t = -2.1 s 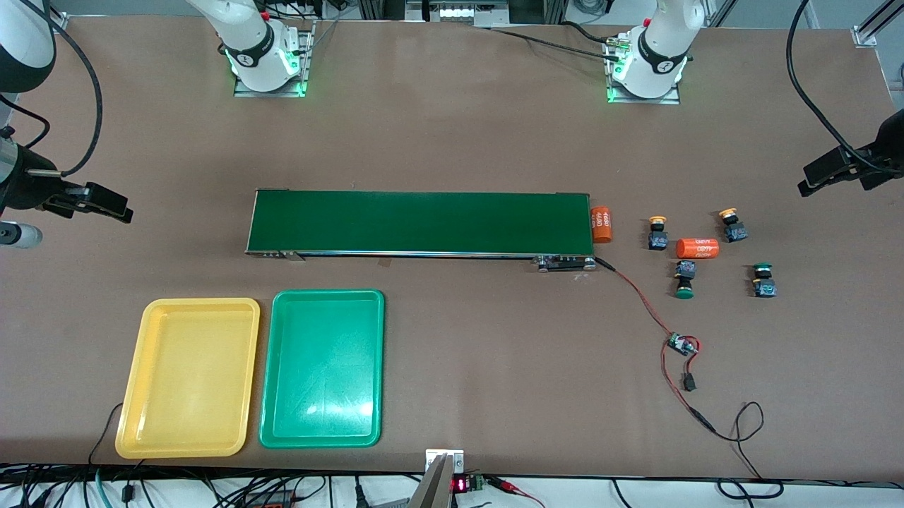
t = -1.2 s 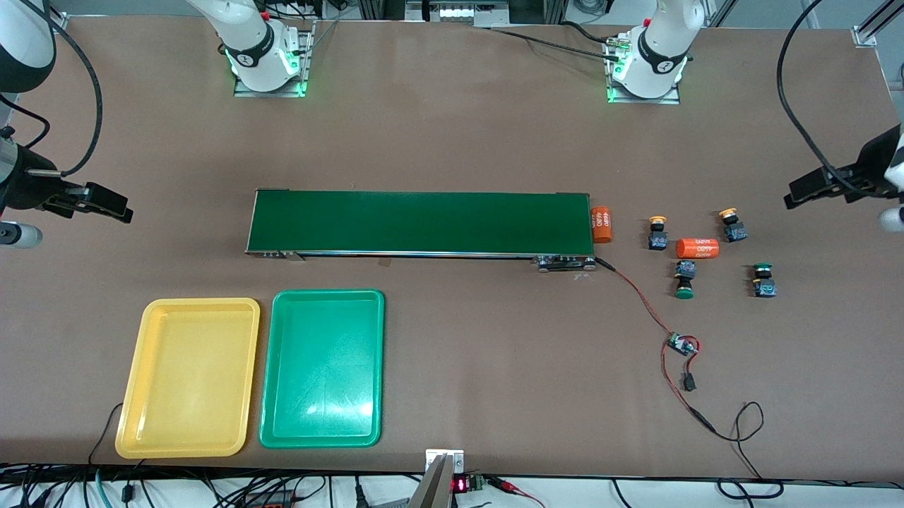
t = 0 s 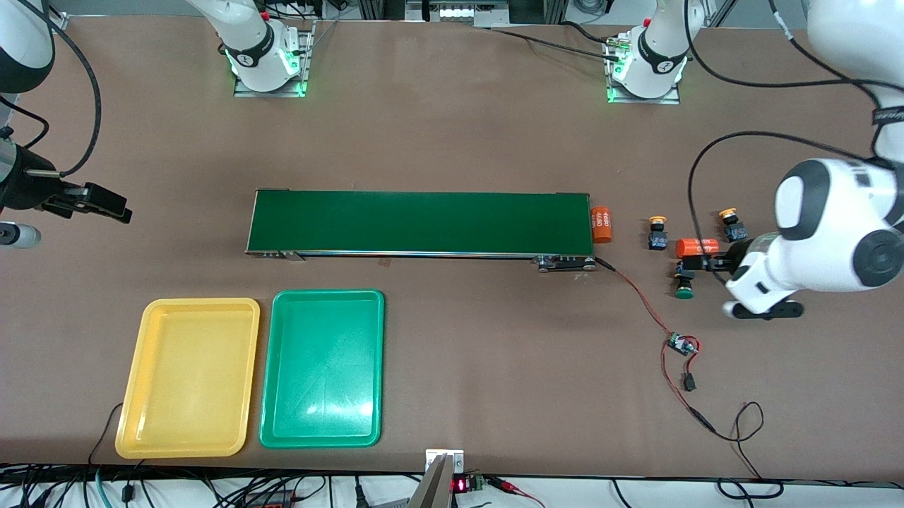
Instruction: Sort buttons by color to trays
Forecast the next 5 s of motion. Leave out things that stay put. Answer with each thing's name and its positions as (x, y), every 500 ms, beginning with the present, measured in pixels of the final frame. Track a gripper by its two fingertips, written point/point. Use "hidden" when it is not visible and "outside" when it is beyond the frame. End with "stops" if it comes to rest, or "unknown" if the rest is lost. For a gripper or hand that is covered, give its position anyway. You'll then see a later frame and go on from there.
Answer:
orange cylinder: (602, 224) (602, 224) (602, 224) (602, 224) (602, 224) (602, 224) (602, 224) (609, 228) (618, 231) (621, 232) (598, 223)
robot's left gripper: (686, 262)/(727, 261) (633, 254)/(669, 257) (609, 241)/(642, 243) (603, 231)/(636, 235) (605, 229)/(637, 234) (595, 225)/(626, 230) (594, 224)/(623, 230) (598, 225)/(623, 231) (602, 225)/(617, 230) (617, 236)/(634, 243) (580, 211)/(595, 225)
robot's right gripper: (73, 213)/(127, 218) (74, 219)/(128, 224) (71, 231)/(124, 236) (66, 232)/(119, 237) (59, 232)/(112, 237) stops

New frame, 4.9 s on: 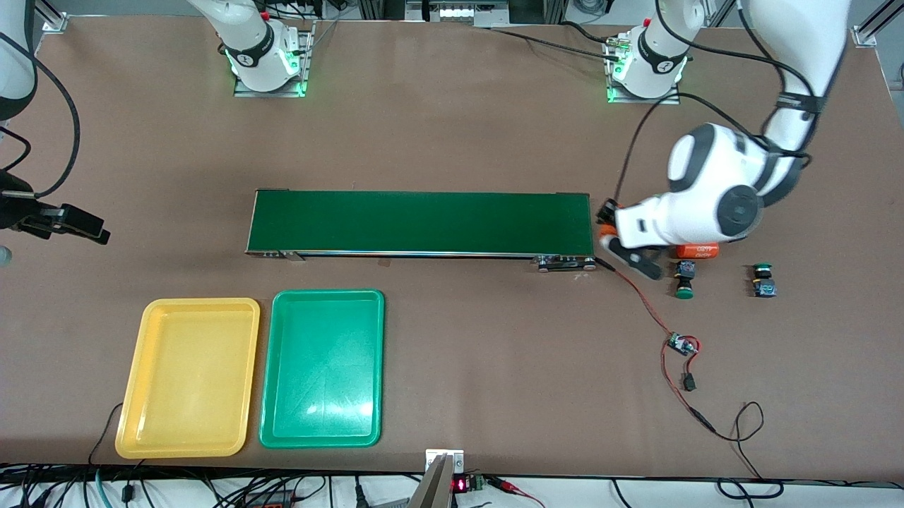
orange cylinder: (609, 226) (570, 216) (559, 213) (550, 212) (540, 213) (530, 217) (520, 216) (511, 216) (502, 216) (493, 216) (483, 216)
robot's left gripper: (600, 221)/(617, 233) (566, 201)/(576, 220) (554, 205)/(556, 224) (549, 200)/(548, 226) (613, 223)/(627, 261) (677, 244)/(713, 270) (683, 258)/(725, 260) (697, 255)/(736, 263) (695, 231)/(719, 261) (696, 235)/(705, 271) (695, 234)/(701, 269)

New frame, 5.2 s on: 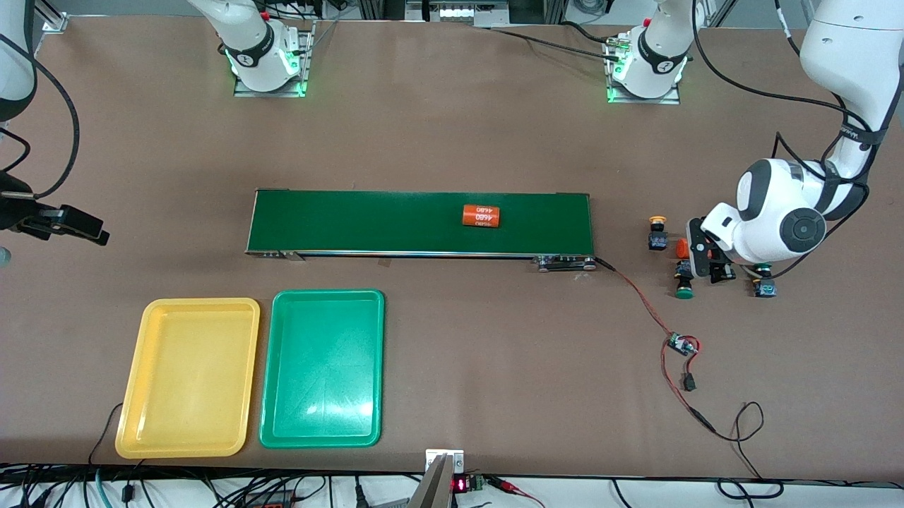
orange cylinder: (480, 216) (471, 216) (462, 216) (452, 216) (443, 216) (435, 214) (426, 214) (417, 214) (407, 214) (398, 214) (389, 214)
orange cylinder: (698, 248) (698, 248) (698, 248) (702, 247) (664, 230) (591, 212) (559, 225) (545, 220) (539, 219) (529, 220) (520, 220)
robot's left gripper: (700, 235)/(705, 270) (705, 236)/(709, 271) (702, 240)/(703, 264) (716, 241)/(716, 260) (669, 217)/(676, 238) (593, 202)/(597, 223) (566, 220)/(562, 239) (559, 214)/(554, 238) (619, 239)/(623, 278) (672, 259)/(698, 292) (696, 277)/(734, 291)

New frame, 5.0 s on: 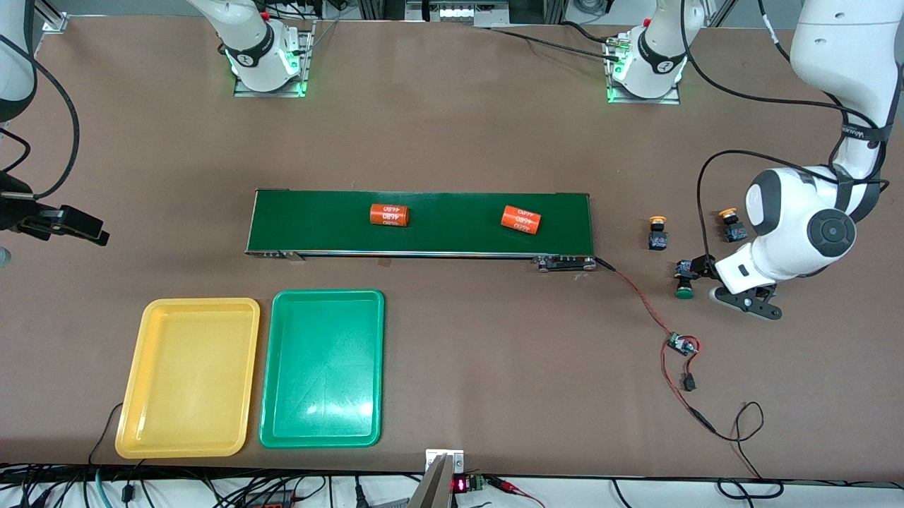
orange cylinder: (388, 214) (379, 214) (370, 214) (362, 214) (353, 214) (343, 214) (335, 214) (326, 213) (317, 213) (308, 213) (298, 213)
orange cylinder: (520, 220) (512, 220) (503, 220) (493, 219) (484, 219) (475, 219) (466, 219) (458, 219) (449, 219) (440, 219) (431, 219)
green push button: (684, 279) (684, 279) (684, 279) (684, 279) (684, 281) (686, 285) (646, 267) (584, 233) (554, 216) (549, 216) (542, 216)
robot's left gripper: (695, 277)/(734, 291) (688, 273)/(725, 284) (673, 266)/(709, 278) (671, 264)/(707, 277) (674, 265)/(708, 275) (683, 270)/(698, 275) (649, 259)/(665, 266) (568, 222)/(585, 224) (555, 208)/(572, 209) (544, 206)/(570, 208) (610, 242)/(649, 236)
robot's right gripper: (51, 235)/(104, 241) (49, 235)/(102, 241) (49, 235)/(102, 241) (56, 235)/(108, 241) (77, 217)/(126, 222) (93, 203)/(140, 208) (113, 194)/(158, 199) (141, 179)/(183, 182) (171, 181)/(214, 184) (197, 191)/(241, 191) (202, 197)/(245, 197)

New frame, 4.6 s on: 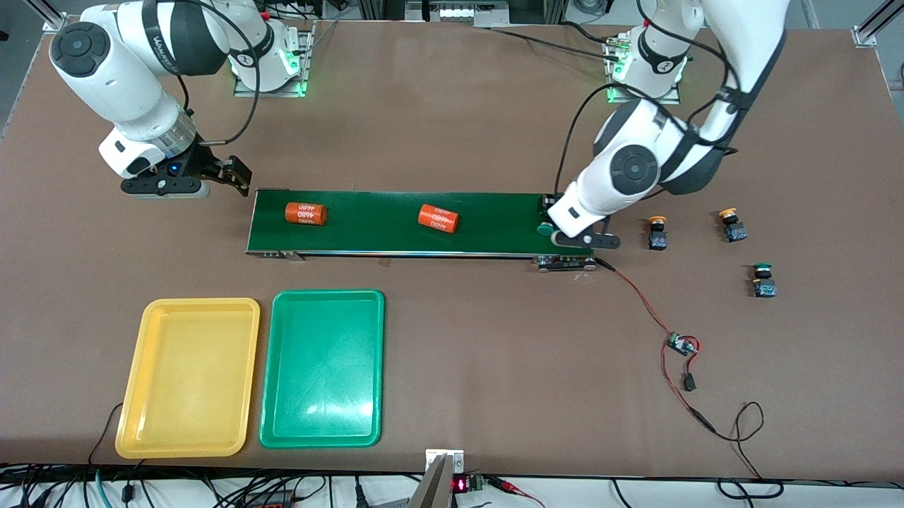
orange cylinder: (305, 213) (296, 213) (287, 213) (278, 213) (269, 213) (261, 212) (253, 209) (230, 210) (216, 212) stops
orange cylinder: (438, 219) (429, 219) (420, 218) (411, 218) (402, 217) (394, 217) (385, 217) (376, 217) (367, 217) (358, 217) (349, 217)
green push button: (548, 216) (540, 216) (531, 216) (522, 216) (512, 216) (504, 216) (495, 216) (487, 216) (478, 216) (469, 216) (461, 216)
green push button: (763, 279) (763, 279) (763, 279) (763, 279) (763, 279) (763, 279) (763, 279) (763, 279) (726, 267) (655, 244) (592, 227)
robot's left gripper: (547, 212)/(580, 214) (649, 252)/(685, 241) (733, 264)/(772, 251) (779, 270)/(819, 262) (768, 283)/(805, 274) (750, 280)/(786, 277) (750, 281)/(777, 281) (756, 283)/(772, 283) (726, 268)/(743, 269) (639, 243)/(656, 243) (582, 227)/(598, 228)

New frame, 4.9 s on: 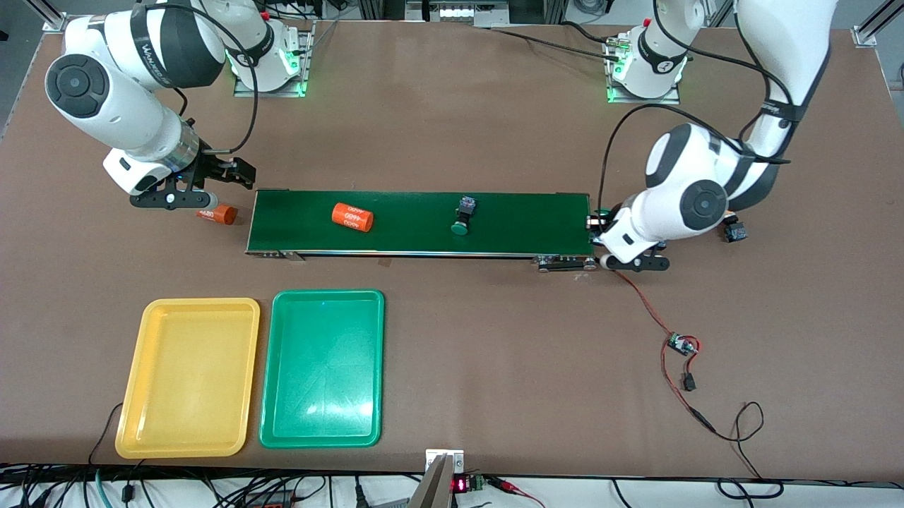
orange cylinder: (352, 217) (344, 217) (335, 217) (327, 217) (318, 216) (309, 216) (300, 216) (292, 216) (284, 216) (276, 216) (267, 216)
green push button: (463, 216) (455, 215) (447, 215) (438, 214) (429, 214) (420, 214) (412, 214) (403, 214) (394, 214) (388, 218) (381, 223)
green push button: (597, 227) (579, 226) (560, 224) (546, 223) (536, 223) (528, 222) (519, 222) (511, 222) (503, 222) (494, 222) (486, 222)
yellow push button: hidden hidden hidden (657, 233) (657, 233) (657, 233) (657, 233) (657, 234) (657, 236) (628, 232) (598, 227)
robot's left gripper: (590, 228)/(607, 228) (565, 222)/(580, 222) (547, 221)/(572, 221) (582, 243)/(620, 238) (656, 257)/(693, 255) (652, 239)/(687, 241) (646, 236)/(679, 238) (641, 232)/(673, 234) (649, 233)/(663, 234) (637, 234)/(654, 235) (574, 219)/(591, 218)
robot's right gripper: (203, 185)/(248, 186) (202, 185)/(246, 186) (199, 185)/(244, 184) (222, 188)/(267, 186) (269, 188)/(312, 188) (323, 196)/(364, 197) (342, 207)/(382, 206) (352, 212)/(391, 214) (354, 215)/(392, 218) (356, 216)/(394, 218) (364, 228)/(391, 228)

